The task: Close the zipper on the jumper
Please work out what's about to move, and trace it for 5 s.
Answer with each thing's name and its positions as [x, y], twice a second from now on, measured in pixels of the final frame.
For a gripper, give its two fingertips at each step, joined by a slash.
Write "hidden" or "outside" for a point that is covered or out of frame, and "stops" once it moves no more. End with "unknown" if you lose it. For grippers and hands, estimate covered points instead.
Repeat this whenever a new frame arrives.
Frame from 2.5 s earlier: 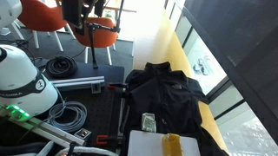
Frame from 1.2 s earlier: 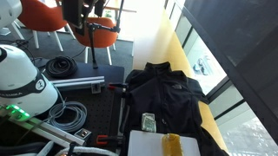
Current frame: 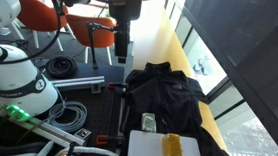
gripper: [123, 63]/[125, 46] [145, 85]/[143, 68] [153, 117]/[151, 96] [164, 129]/[162, 110] [173, 127]/[170, 110] [168, 120]/[166, 104] [163, 125]/[162, 108] [162, 133]/[161, 115] [163, 133]/[162, 116] [167, 131]/[165, 113] [164, 126]/[162, 110]

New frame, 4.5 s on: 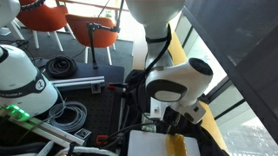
zipper pull: hidden [164, 121] [164, 121] [166, 121] [168, 119] [166, 109] [165, 96] [163, 86] [163, 80] [164, 74] [164, 69]
folded banknote: [149, 123] [149, 123] [149, 123] [149, 123] [149, 123] [149, 123] [149, 122] [149, 121] [149, 118] [150, 116] [150, 114]
white board: [164, 148] [164, 148] [164, 148] [164, 148] [164, 148] [164, 148] [164, 148] [163, 147] [163, 145] [164, 143] [164, 141]
gripper: [167, 131]/[165, 114] [164, 126]/[162, 110] [165, 126]/[163, 112] [165, 123]/[164, 118] [165, 119]/[165, 118] [163, 110]/[163, 109] [161, 97]/[161, 96] [159, 90]/[159, 89] [162, 85]/[161, 85] [164, 75]/[164, 75] [163, 73]/[162, 73]

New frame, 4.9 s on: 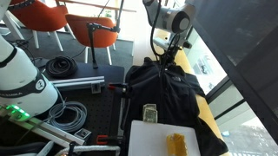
zipper pull: [164, 69] [163, 67] [162, 63] [161, 60] [161, 57] [160, 56] [159, 55] [157, 55] [157, 55] [156, 58] [156, 59]
folded banknote: [150, 114] [150, 114] [150, 113] [150, 110] [150, 108] stops
white board: [164, 141] [164, 141] [164, 141] [164, 138] [164, 136] stops
gripper: [163, 73]/[162, 73] [162, 71]/[161, 71] [160, 67]/[160, 66] [160, 63]/[159, 63] [161, 61]/[160, 61] [161, 60]/[160, 60] [159, 58]/[158, 58] [158, 57]/[158, 57] [157, 56]/[157, 56] [161, 54]/[157, 53] [167, 56]/[160, 51]

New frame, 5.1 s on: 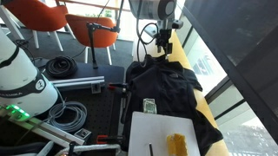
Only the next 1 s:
gripper: [166, 59]/[160, 53] [162, 76]/[158, 66] [166, 85]/[162, 71]

